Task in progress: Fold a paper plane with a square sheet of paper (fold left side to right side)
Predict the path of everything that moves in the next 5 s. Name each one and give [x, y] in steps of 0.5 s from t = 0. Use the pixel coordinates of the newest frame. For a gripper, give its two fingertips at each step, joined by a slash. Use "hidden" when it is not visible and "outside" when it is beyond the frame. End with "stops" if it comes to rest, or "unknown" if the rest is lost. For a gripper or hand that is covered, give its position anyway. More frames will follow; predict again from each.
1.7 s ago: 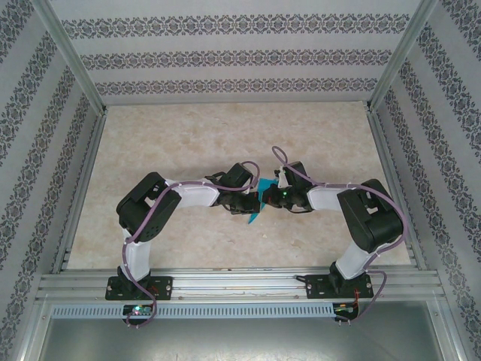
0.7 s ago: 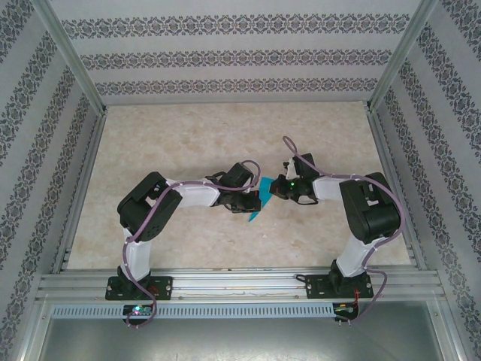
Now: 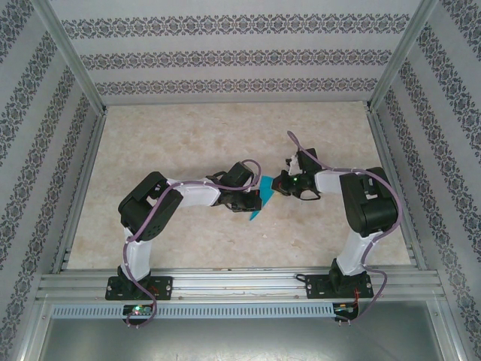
robot's right gripper: [273, 188]/[273, 188] [275, 183]/[275, 183] [282, 174]/[283, 174] [288, 167]/[288, 167] [277, 186]/[277, 186] [265, 192]/[266, 192] [265, 197]/[265, 197] stops

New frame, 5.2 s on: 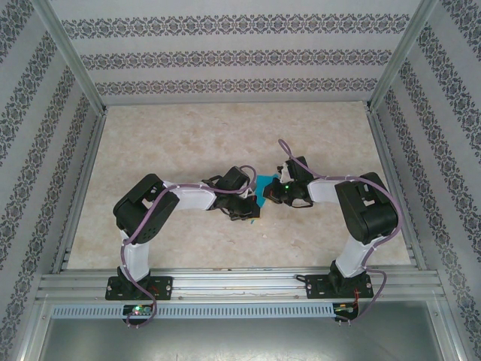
robot's left gripper: [259, 218]/[259, 218] [259, 218]/[259, 218] [260, 221]/[260, 221] [258, 227]/[259, 227] [257, 219]/[258, 218] [258, 216]/[259, 216] [258, 216]/[258, 216] [258, 216]/[258, 216] [260, 206]/[260, 206] [260, 208]/[261, 208] [259, 210]/[259, 210]

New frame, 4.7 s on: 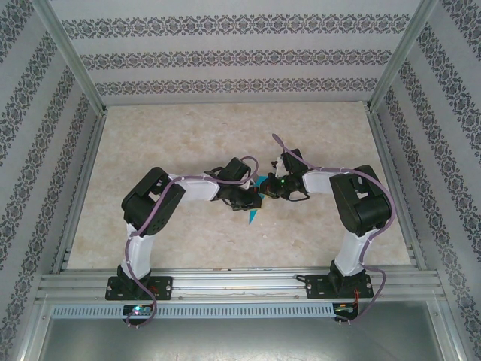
robot's left gripper: [260, 208]/[261, 208] [257, 212]/[258, 212] [257, 216]/[257, 215] [257, 220]/[257, 220] [256, 223]/[257, 223] [255, 227]/[256, 227] [254, 229]/[254, 229] [242, 213]/[246, 213] [213, 196]/[225, 195] [185, 195]/[209, 194] [173, 196]/[199, 194]
robot's right gripper: [260, 193]/[260, 193] [259, 193]/[259, 193] [259, 193]/[259, 194] [259, 195]/[259, 195] [258, 196]/[259, 196] [258, 196]/[258, 196] [258, 196]/[258, 196] [259, 195]/[259, 195] [260, 189]/[269, 191] [261, 188]/[283, 188] [250, 186]/[277, 188]

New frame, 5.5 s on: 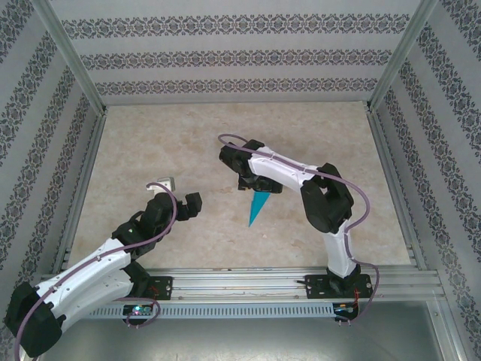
blue paper plane: [260, 196] [260, 196] [260, 195] [260, 192] [250, 192] [240, 192] [242, 192] stops
robot's left gripper: [169, 198]/[195, 195] [169, 200]/[195, 197] [169, 200]/[195, 198] [167, 202]/[193, 199] [161, 197]/[188, 193] [160, 197]/[187, 192] [161, 198]/[187, 193] [161, 198]/[187, 193] [158, 196]/[185, 191] stops
robot's right gripper: [253, 187]/[276, 189] [258, 188]/[273, 190] [261, 191]/[266, 192] [267, 186]/[267, 186] [259, 183]/[260, 183] [247, 185]/[247, 185] [249, 189]/[250, 189] [248, 184]/[254, 187] [248, 188]/[260, 189] [241, 200]/[254, 200] [240, 200]/[251, 200]

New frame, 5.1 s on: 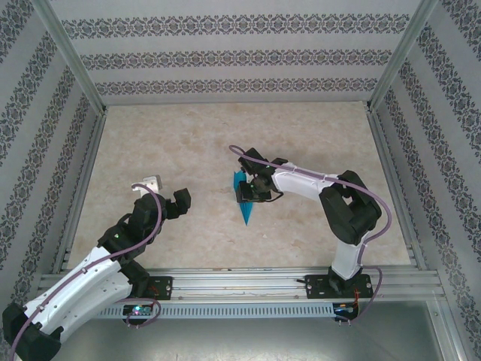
blue paper plane: [245, 193] [245, 193] [245, 193] [244, 192] [243, 190] [250, 166] [256, 153] [256, 154] [255, 155] stops
robot's left gripper: [156, 196]/[183, 191] [155, 196]/[182, 191] [155, 196]/[182, 191] [155, 196]/[182, 191] [154, 196]/[181, 191] [153, 196]/[180, 191] [157, 197]/[183, 194] [169, 193]/[194, 195] stops
robot's right gripper: [241, 200]/[250, 200] [243, 203]/[249, 203] [242, 204]/[246, 204] [242, 206]/[245, 205] [243, 204]/[243, 204] [249, 175]/[250, 175] [256, 165]/[257, 165] [256, 167]/[256, 167] [256, 169]/[257, 169] stops

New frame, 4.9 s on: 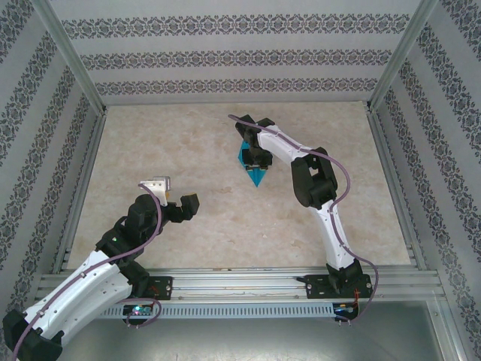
robot's left gripper: [169, 193]/[195, 195] [169, 193]/[195, 195] [169, 193]/[195, 195] [169, 193]/[195, 195] [171, 193]/[197, 195] [170, 191]/[195, 191] [167, 187]/[194, 187] [161, 181]/[189, 179] [150, 180]/[177, 175] [138, 181]/[165, 174] [133, 181]/[160, 177]
robot's right gripper: [253, 170]/[260, 169] [254, 170]/[261, 170] [254, 169]/[262, 169] [254, 167]/[263, 166] [250, 158]/[269, 155] [283, 161]/[312, 161] [312, 179]/[341, 182] [327, 183]/[355, 189] [324, 180]/[349, 186] [315, 168]/[340, 170] [313, 162]/[338, 164]

